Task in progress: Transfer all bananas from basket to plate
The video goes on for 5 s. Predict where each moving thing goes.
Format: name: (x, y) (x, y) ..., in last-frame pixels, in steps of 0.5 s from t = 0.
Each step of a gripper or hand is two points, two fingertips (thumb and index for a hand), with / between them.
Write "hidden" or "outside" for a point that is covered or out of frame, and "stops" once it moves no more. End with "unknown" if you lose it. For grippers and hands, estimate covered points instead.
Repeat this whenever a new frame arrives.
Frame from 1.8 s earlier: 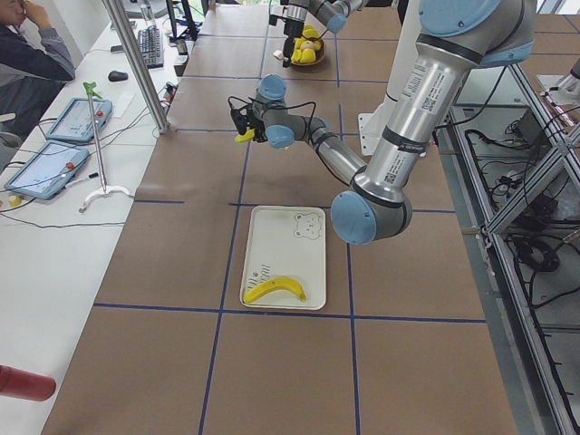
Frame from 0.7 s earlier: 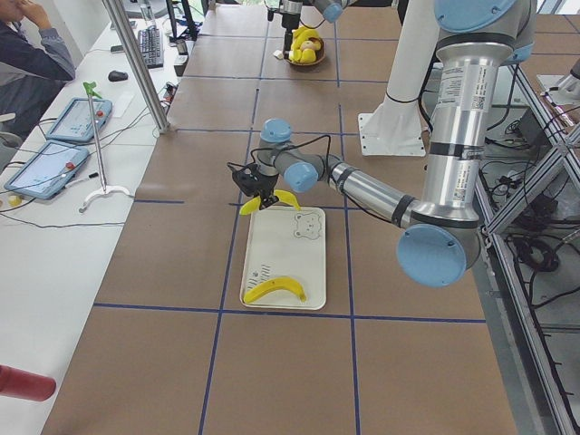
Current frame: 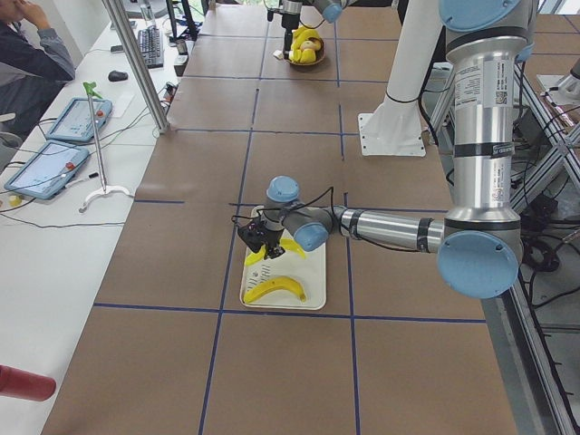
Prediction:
yellow banana: (275, 248) (272, 261) (271, 269) stops
robot's left gripper: (266, 262)/(260, 255) (263, 280)/(255, 268) (257, 254)/(244, 231) (249, 202)/(241, 177) (264, 174)/(260, 150) (267, 168)/(264, 144) stops
robot's right gripper: (286, 60)/(286, 54) (286, 60)/(286, 54) (286, 60)/(286, 54) (289, 55)/(288, 48) (297, 41)/(293, 33) (306, 30)/(300, 23) (310, 22)/(301, 17) (312, 24)/(302, 18) (313, 26)/(303, 22) (310, 30)/(302, 26) (309, 31)/(303, 28)

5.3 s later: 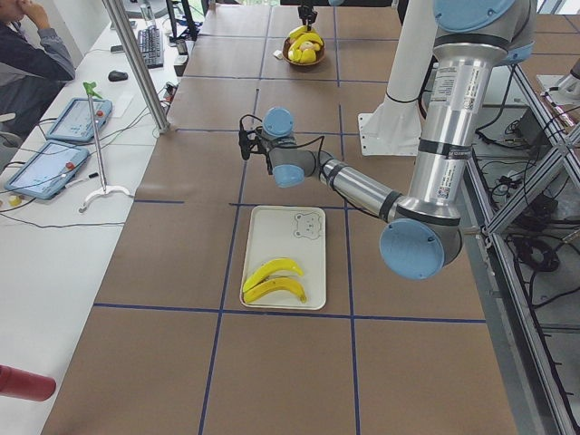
yellow banana: (303, 31) (297, 24) (291, 18) (286, 16) (285, 33) (284, 50) (283, 66) (287, 75) (289, 82) stops
robot's left gripper: (270, 169)/(266, 145) (270, 169)/(266, 145) (270, 168)/(266, 144) (271, 164)/(267, 141) (270, 155)/(266, 132) (268, 134)/(264, 111) (267, 115)/(263, 92) (264, 101)/(258, 79) (266, 97)/(260, 77) (268, 95)/(263, 76) (271, 94)/(267, 78)
robot's right gripper: (309, 31)/(304, 29) (307, 29)/(303, 27) (302, 19)/(298, 17) (292, 14)/(289, 11) (289, 26)/(287, 24) (289, 45)/(288, 43) (290, 66)/(288, 64) (293, 80)/(291, 79) (294, 85)/(292, 84) stops

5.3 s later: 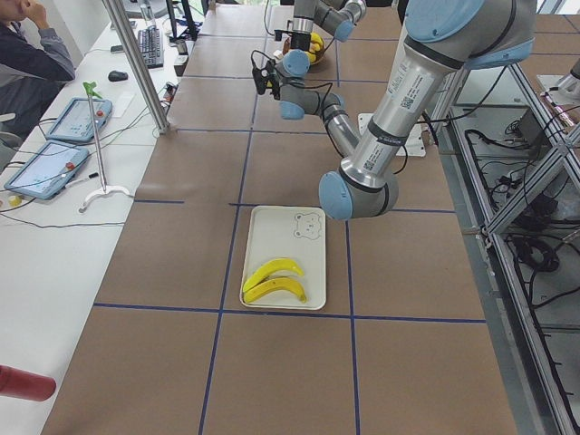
yellow banana: (289, 87) (288, 88) (288, 89) (287, 90) (287, 109) (287, 130) (286, 156) (284, 184) (282, 213) (276, 232) (271, 247)
person's hand: (24, 11)/(22, 2) (22, 13)/(18, 5) (20, 15)/(15, 9) (17, 17)/(11, 12) stops
robot's left gripper: (271, 93)/(267, 78) (270, 90)/(268, 82) (270, 91)/(268, 83) (270, 94)/(267, 87) (265, 113)/(262, 105) (269, 140)/(265, 134) (264, 167)/(260, 161) (262, 194)/(255, 189) (265, 226)/(259, 220) (256, 248)/(250, 242) (255, 260)/(246, 249)
robot's right gripper: (296, 87)/(294, 86) (295, 87)/(294, 86) (295, 87)/(293, 85) (295, 84)/(293, 81) (295, 79)/(293, 77) (290, 72)/(291, 67) (284, 62)/(285, 55) (285, 55)/(284, 46) stops

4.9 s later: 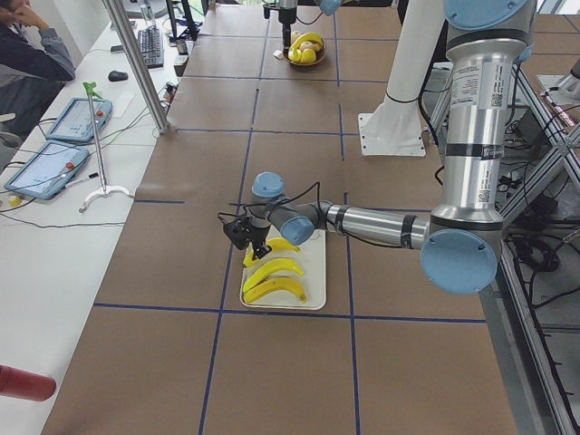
robot's left gripper: (254, 258)/(246, 248) (257, 254)/(243, 233) (255, 206)/(244, 182) (262, 182)/(254, 158) (266, 177)/(259, 154) (267, 176)/(260, 152) (268, 176)/(261, 152) (268, 176)/(262, 152) stops
robot's right gripper: (286, 54)/(285, 45) (286, 53)/(285, 44) (290, 44)/(288, 35) (300, 30)/(296, 21) (310, 27)/(305, 19) (314, 31)/(309, 25) (313, 35)/(310, 29) (313, 41)/(310, 36) (313, 42)/(311, 39) (312, 41)/(310, 39) (307, 31)/(306, 29)

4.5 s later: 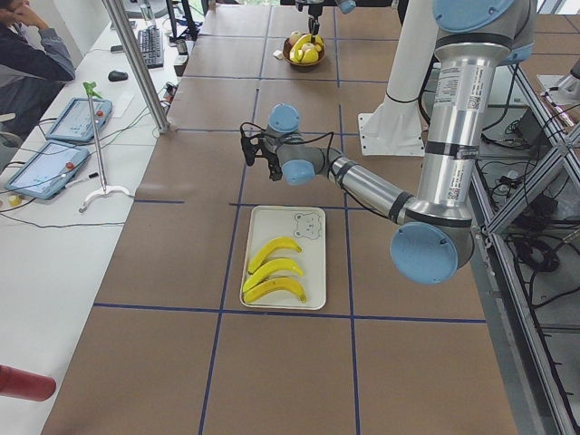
yellow banana: (305, 41) (301, 32) (294, 26) (283, 28) (272, 42) (271, 56) (271, 69) (272, 79) stops
robot's left gripper: (272, 177)/(265, 154) (272, 176)/(266, 154) (274, 173)/(268, 150) (272, 152)/(268, 129) (274, 128)/(267, 106) (273, 109)/(261, 90) (272, 101)/(258, 83) (269, 96)/(255, 80) (273, 97)/(259, 81) (272, 97)/(260, 84) (271, 95)/(262, 85)
robot's right gripper: (312, 42)/(310, 39) (307, 32)/(306, 30) (301, 24)/(300, 22) (288, 26)/(286, 25) (278, 44)/(278, 43) (280, 65)/(279, 65) (284, 77)/(284, 77) (287, 82)/(286, 82) stops

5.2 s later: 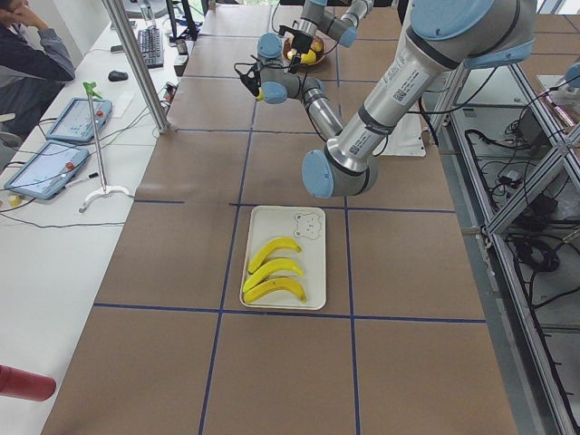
yellow banana: (275, 82) (275, 83) (275, 85) (275, 86) (277, 112) (280, 139) (282, 167) (278, 189) (272, 209) (267, 221) (263, 226)
robot's left gripper: (271, 95)/(262, 85) (270, 94)/(263, 86) (269, 95)/(263, 88) (268, 98)/(263, 92) (258, 120)/(253, 114) (260, 142)/(255, 136) (269, 172)/(265, 165) (271, 202)/(267, 195) (263, 223)/(257, 216) (254, 235)/(247, 229) (257, 241)/(243, 229)
robot's right gripper: (287, 84)/(287, 83) (287, 83)/(286, 83) (287, 82)/(286, 82) (286, 78)/(285, 77) (284, 66)/(284, 64) (280, 58)/(281, 53) (285, 47)/(283, 38) (288, 38)/(284, 28) stops

